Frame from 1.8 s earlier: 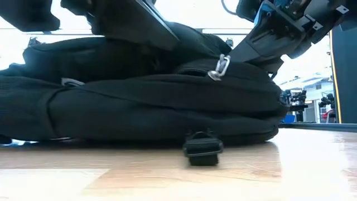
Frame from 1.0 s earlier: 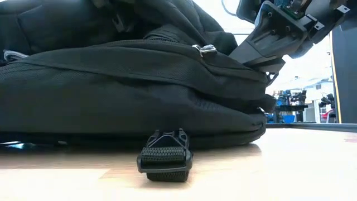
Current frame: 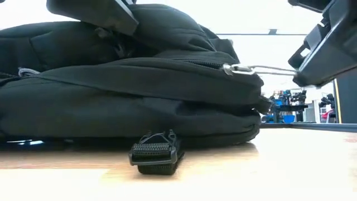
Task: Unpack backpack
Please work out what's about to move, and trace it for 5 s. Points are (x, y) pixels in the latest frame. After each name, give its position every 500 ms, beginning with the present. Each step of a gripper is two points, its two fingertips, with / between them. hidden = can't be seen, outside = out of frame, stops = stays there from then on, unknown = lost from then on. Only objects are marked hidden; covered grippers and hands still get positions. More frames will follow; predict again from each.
black backpack: (126, 83) (124, 83) (125, 81) (126, 80) (127, 79) (127, 79) (128, 77) (129, 79) (130, 88) (133, 92) (142, 91)
robot's left gripper: (144, 29)/(144, 29) (146, 29)/(146, 29) (145, 22)/(145, 22) (140, 19)/(140, 19) (140, 19)/(140, 19) (133, 17)/(133, 17) (114, 7)/(114, 7) (117, 11)/(117, 11) (124, 29)/(124, 29) (148, 58)/(148, 58) (174, 44)/(174, 44)
robot's right gripper: (305, 81)/(305, 81) (301, 61)/(301, 61) (292, 83)/(292, 83) (286, 94)/(286, 94) (282, 100)/(282, 100) (281, 104)/(281, 104) (273, 114)/(273, 114) (274, 113)/(274, 113) (279, 88)/(279, 88) (283, 67)/(283, 67) (286, 66)/(286, 66)

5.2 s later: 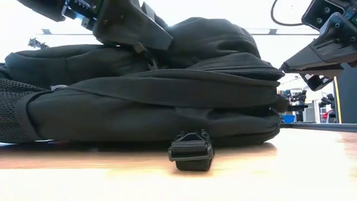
black backpack: (146, 91) (150, 88) (154, 84) (154, 85) (154, 88) (152, 92) (147, 100) (142, 108) (158, 98) (163, 91) (154, 86)
robot's left gripper: (178, 46)/(178, 46) (191, 32)/(189, 30) (207, 20)/(200, 12) outside outside outside (256, 47)/(268, 54) (244, 71)/(249, 78) (262, 70)/(262, 70) (238, 19)/(238, 19) (206, 12)/(206, 12)
robot's right gripper: (286, 66)/(286, 66) (287, 66)/(287, 66) (287, 66)/(286, 66) (286, 65)/(286, 66) (287, 65)/(287, 65) (287, 65)/(287, 65) (287, 66)/(286, 66) (286, 66)/(286, 66) (270, 70)/(270, 70) (244, 89)/(244, 89) (236, 100)/(236, 100)

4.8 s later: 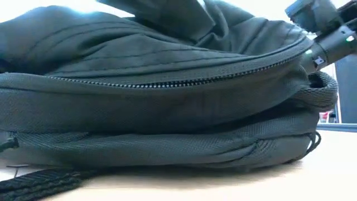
black backpack: (156, 89) (151, 81) (149, 74) (154, 77) (148, 78) (144, 78) (145, 80) (148, 83) (148, 85) stops
robot's left gripper: (210, 25)/(210, 25) (172, 5)/(172, 5) outside outside outside outside outside outside (124, 13)/(124, 13) (123, 18)/(123, 18) (112, 32)/(112, 32)
robot's right gripper: (237, 97)/(237, 97) (231, 103)/(231, 103) (228, 52)/(227, 56) (262, 19)/(256, 24) (248, 116)/(246, 117) (256, 129)/(254, 129) (260, 134)/(258, 134) stops

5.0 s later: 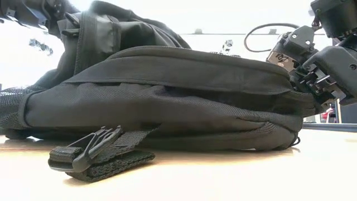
black backpack: (148, 88) (148, 88) (148, 86) (162, 82) (163, 82) (163, 82) (163, 82) (163, 83) (163, 87) stops
robot's left gripper: (112, 32)/(112, 32) (114, 30)/(114, 27) (116, 24)/(116, 18) outside outside outside outside (191, 3)/outside (183, 75)/(187, 77) (181, 86)/(182, 87) (179, 48)/(179, 48)
robot's right gripper: (260, 134)/(258, 134) (259, 133)/(257, 133) (259, 132)/(257, 132) (258, 130)/(256, 131) (257, 130)/(255, 130) (257, 129)/(255, 130) stops

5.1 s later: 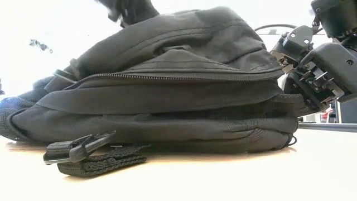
black backpack: (161, 87) (161, 87) (161, 89) (158, 87) (155, 83) (157, 95) (157, 108) (159, 109) (159, 104) (157, 93) (159, 87)
robot's left gripper: (176, 32)/(176, 32) outside (202, 17)/(206, 5) (206, 44)/(208, 43) outside (106, 74)/(106, 74) (92, 108)/(93, 108) (97, 97)/(103, 99) (106, 52)/(117, 59) (113, 14)/(126, 17) outside
robot's right gripper: (256, 127)/(253, 128) (256, 127)/(253, 128) (256, 127)/(253, 128) (256, 127)/(254, 128) (260, 127)/(257, 129) (264, 127)/(260, 129) stops

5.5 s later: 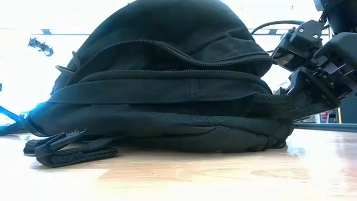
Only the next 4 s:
black backpack: (163, 84) (163, 92) (160, 86) (157, 90) (161, 103) (174, 109) (191, 106) (202, 103) (204, 102)
robot's left gripper: outside (199, 49)/(206, 60) (167, 1)/(167, 1) (124, 10)/(124, 10) (103, 78)/(103, 78) (103, 103)/(103, 103) (117, 105)/(117, 105) (121, 103)/(121, 103) (130, 73)/(131, 77)
robot's right gripper: (265, 127)/(260, 129) (265, 127)/(260, 129) (270, 127)/(264, 130) (274, 127)/(267, 130) (284, 128)/(275, 132) (287, 85)/(273, 94) (219, 18)/(216, 29) (161, 85)/(163, 88) (164, 99)/(166, 101)

